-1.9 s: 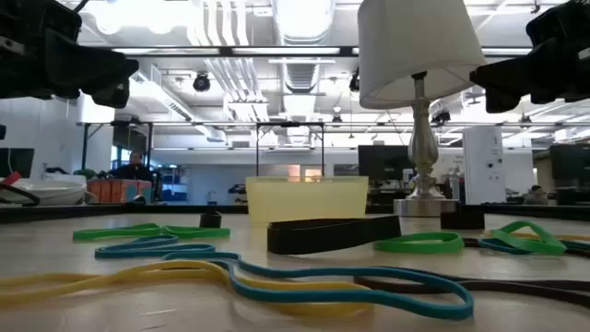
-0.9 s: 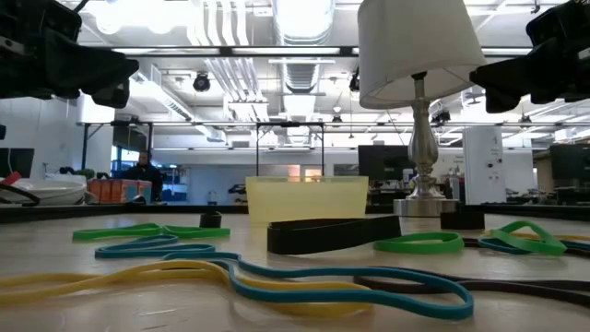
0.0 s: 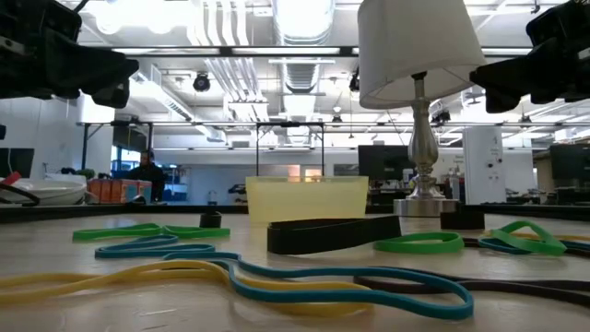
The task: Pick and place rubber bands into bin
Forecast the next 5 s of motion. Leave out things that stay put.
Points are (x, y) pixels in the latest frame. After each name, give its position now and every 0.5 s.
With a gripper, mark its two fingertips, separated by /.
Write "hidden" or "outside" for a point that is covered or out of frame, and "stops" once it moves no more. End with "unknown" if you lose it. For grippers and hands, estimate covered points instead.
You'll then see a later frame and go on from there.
robot's left gripper: (135, 79)/(125, 75) (135, 79)/(125, 75) (135, 79)/(125, 75) (135, 79)/(125, 75) (135, 79)/(125, 75) (137, 59)/(127, 55) (137, 38)/(128, 33) (132, 3)/outside (140, 19)/(131, 16) outside outside
robot's right gripper: (476, 75)/(471, 77) (476, 75)/(471, 77) (476, 75)/(471, 77) (476, 75)/(471, 77) (476, 75)/(471, 77) (475, 71)/(471, 75) (475, 50)/(470, 53) outside (503, 16)/(495, 18) outside (430, 24)/(424, 27)

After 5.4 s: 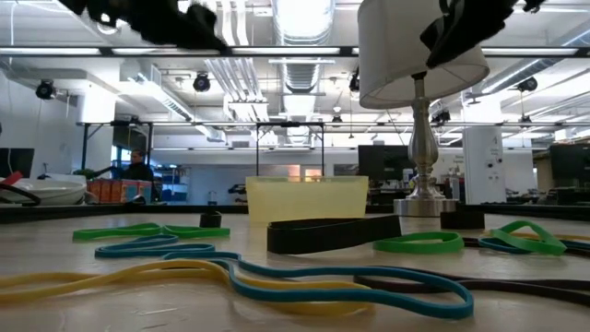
small black rubber band: (210, 220) (210, 220) (210, 220) (210, 220) (210, 220) (222, 212) (273, 160) (291, 144) (283, 173) (277, 204) (275, 215)
robot's left gripper: (225, 58)/(218, 56) (227, 139)/(220, 142) (223, 190)/(213, 194) (207, 207)/(198, 211) (212, 224)/(204, 227) (215, 213)/(215, 213) (289, 150)/(289, 150) (290, 146)/(290, 146) (288, 149)/(288, 152) (287, 147)/(287, 154) (256, 134)/(253, 139)
robot's right gripper: (435, 66)/(431, 69) (432, 72)/(426, 74) (451, 82)/(443, 84) (454, 95)/(448, 96) (453, 92)/(447, 93) (453, 92)/(446, 93) (453, 91)/(446, 93) (453, 91)/(446, 92) (453, 91)/(446, 92) (453, 91)/(446, 93) (453, 96)/(446, 98)

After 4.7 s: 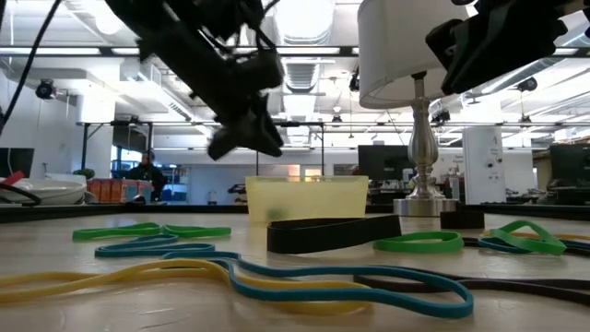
medium black rubber band: (462, 220) (462, 220) (462, 220) (462, 220) (451, 213) (403, 176) (365, 159) (346, 165) (327, 171) (317, 187) (309, 204)
robot's left gripper: (276, 143)/(275, 151) (253, 131)/(249, 136) (247, 137)/(241, 142) (243, 140)/(237, 146) (242, 141)/(236, 147) (198, 131)/(194, 135) (181, 128)/(178, 131) (180, 128)/(177, 132) (180, 130)/(177, 133) (180, 136)/(176, 139) (194, 137)/(189, 138)
robot's right gripper: (453, 92)/(446, 94) (462, 121)/(454, 123) (470, 188)/(464, 186) (467, 222)/(462, 218) (460, 224)/(460, 224) (397, 183)/(397, 183) (333, 132)/(333, 132) (327, 151)/(327, 151) (325, 155)/(326, 151) (321, 157)/(320, 149) (339, 101)/(332, 95)

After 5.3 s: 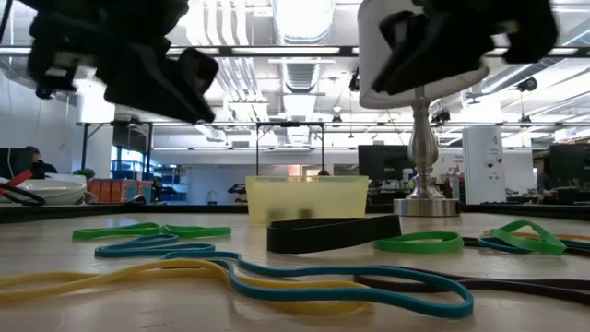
green rubber band: (196, 231) (196, 231) (196, 231) (196, 231) (196, 231) (200, 231) (230, 227) (243, 225) stops
robot's left gripper: (211, 122)/(198, 123) (219, 184)/(211, 187) (203, 210)/(196, 213) (201, 215)/(195, 216) (199, 239)/(192, 242) (192, 245)/(191, 246) (233, 211)/(232, 211) (261, 181)/(261, 182) (234, 209)/(234, 209) (228, 219)/(222, 222) (222, 225)/(218, 228)
robot's right gripper: (389, 94)/(379, 93) (418, 109)/(408, 109) (418, 109)/(409, 109) stops

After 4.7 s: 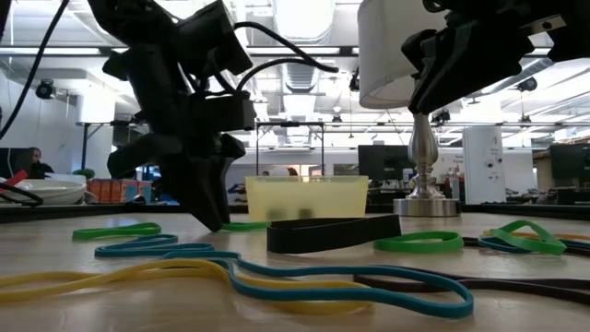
green rubber band: (243, 225) (240, 221) (238, 217) (250, 192) (267, 161) (278, 146) hidden hidden hidden hidden hidden
robot's left gripper: (223, 225)/(217, 228) (218, 228)/(217, 229) (224, 218)/(224, 218) (260, 162)/(260, 162) (288, 129)/(288, 129) (279, 146)/(279, 146) (286, 159)/(286, 162) (271, 134)/(270, 137) (213, 108)/(205, 107) (207, 93)/(198, 91) (206, 99)/(198, 97)
robot's right gripper: (419, 112)/(412, 112) (419, 112)/(412, 112) (419, 112)/(412, 112) (419, 112)/(412, 112) (419, 111)/(412, 112) (419, 112)/(412, 112) (419, 112)/(412, 112) (397, 99)/(390, 100) (333, 165)/(327, 162) (330, 227)/(323, 222) (332, 225)/(327, 222)

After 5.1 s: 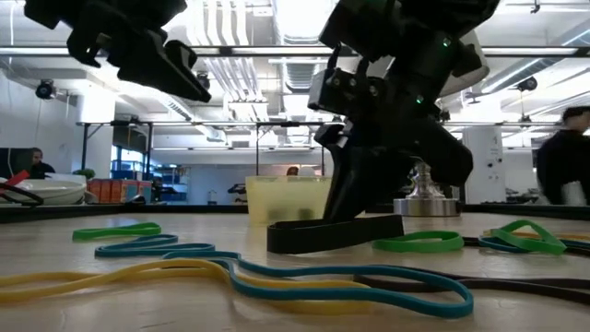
large black rubber band: (335, 234) (335, 234) (335, 233) (336, 222) (320, 171) (303, 135) (308, 136) (316, 152) (313, 165) (302, 209) (302, 210)
robot's left gripper: (207, 97)/(199, 96) (207, 97)/(199, 96) (207, 97)/(199, 95) (208, 97)/(200, 95) (208, 96)/(200, 95) (208, 96)/(200, 94) (208, 96)/(200, 94) (208, 96)/(200, 95) (208, 97)/(200, 95) (208, 97)/(200, 95) (208, 115)/(199, 115)
robot's right gripper: (332, 225)/(328, 222) (332, 224)/(328, 221) (328, 218)/(328, 218) (324, 185)/(324, 185) (316, 107)/(316, 107) (305, 78)/(305, 78) (312, 98)/(312, 98) (314, 111)/(314, 111) (315, 112)/(315, 112) (314, 114)/(316, 110) (315, 118)/(315, 114)

